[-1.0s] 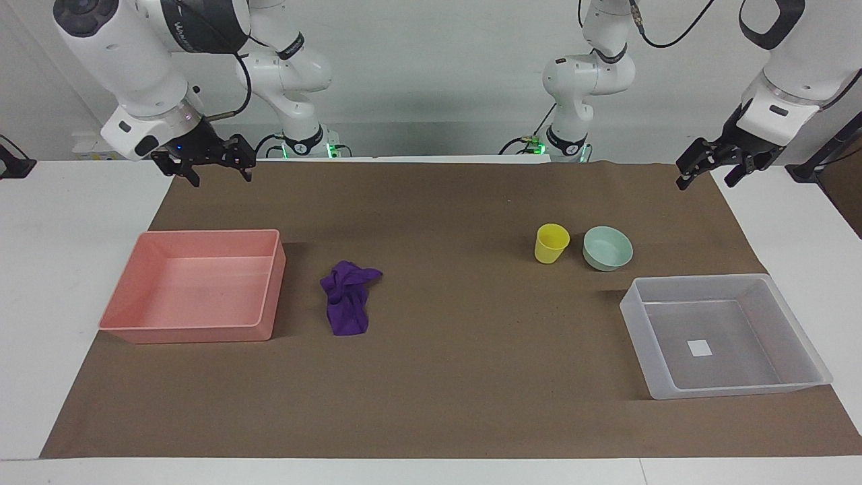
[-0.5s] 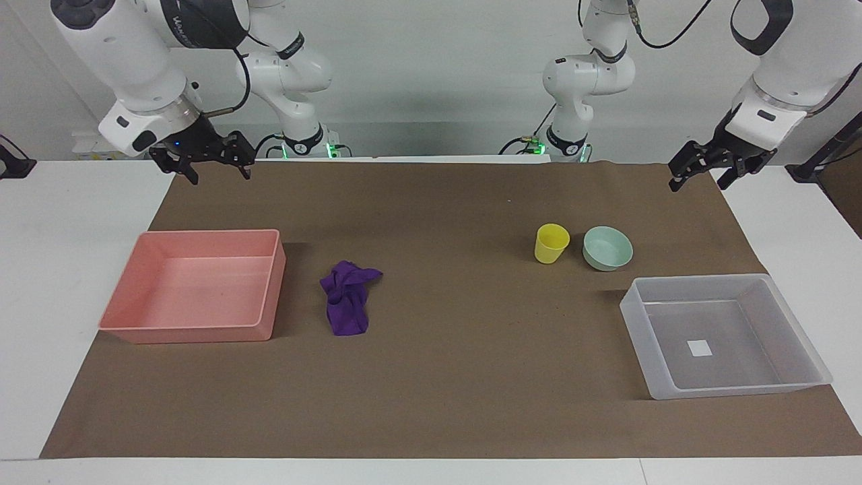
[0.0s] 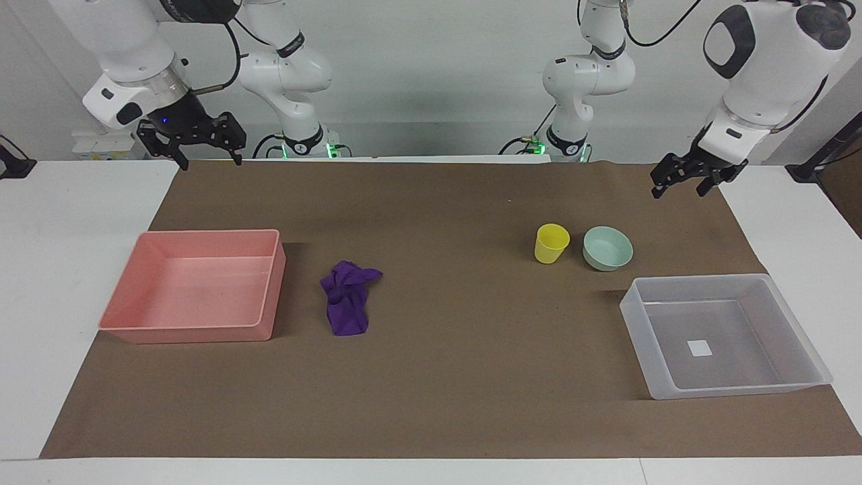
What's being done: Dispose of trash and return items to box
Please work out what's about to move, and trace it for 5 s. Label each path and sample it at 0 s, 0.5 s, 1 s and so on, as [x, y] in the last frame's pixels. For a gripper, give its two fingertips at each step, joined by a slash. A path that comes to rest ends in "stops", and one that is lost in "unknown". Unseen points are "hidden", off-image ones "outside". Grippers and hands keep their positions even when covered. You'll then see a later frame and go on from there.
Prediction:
purple cloth: [349, 295] [349, 295] [349, 295] [349, 296] [334, 288] [299, 267] [243, 259] [223, 274] [241, 288] stops
pale green bowl: [607, 248] [607, 248] [607, 247] [607, 237] [656, 243] [680, 296] [690, 333] [690, 345] stops
robot's left gripper: [652, 196]/[692, 194] [615, 220]/[648, 217] [609, 249]/[623, 247] [624, 239]/[626, 238] [694, 242]/[696, 242] [710, 308]/[711, 307] [706, 330]/[707, 330] [713, 327]/[736, 319] [603, 252]/[637, 244] [558, 239]/[587, 232] [566, 242]/[569, 241]
robot's right gripper: [189, 168]/[239, 163] [267, 237]/[313, 230] [317, 294]/[357, 288] [325, 304]/[356, 299] [339, 300]/[342, 299] [309, 264]/[312, 263] [229, 253]/[232, 253] [221, 277]/[224, 276] [212, 284]/[241, 280] [219, 259]/[261, 254] [255, 240]/[298, 233]

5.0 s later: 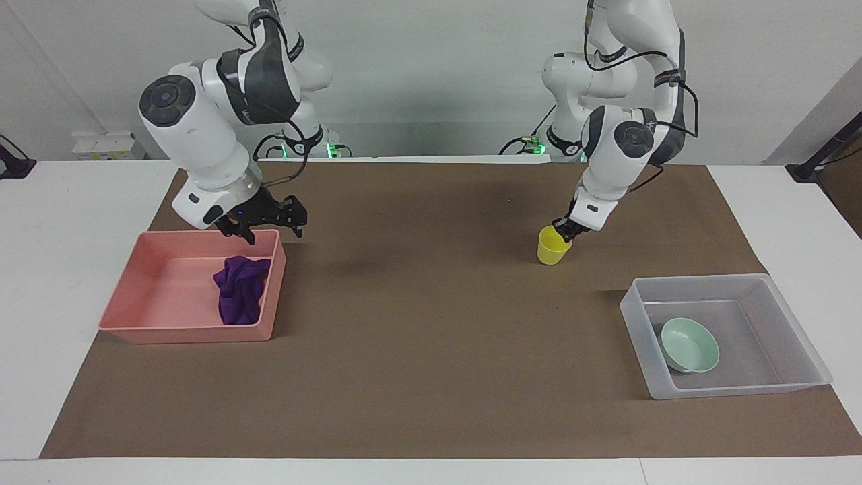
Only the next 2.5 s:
yellow cup: [554, 245] [643, 270] [690, 298] [697, 317] [696, 328] [696, 332]
robot's left gripper: [565, 241]/[569, 240] [644, 248]/[645, 248] [712, 290]/[713, 289] [705, 303]/[706, 303] [706, 316]/[707, 315] [721, 304]/[732, 288]
robot's right gripper: [255, 242]/[298, 235] [230, 204]/[276, 197] [211, 190]/[257, 181] stops

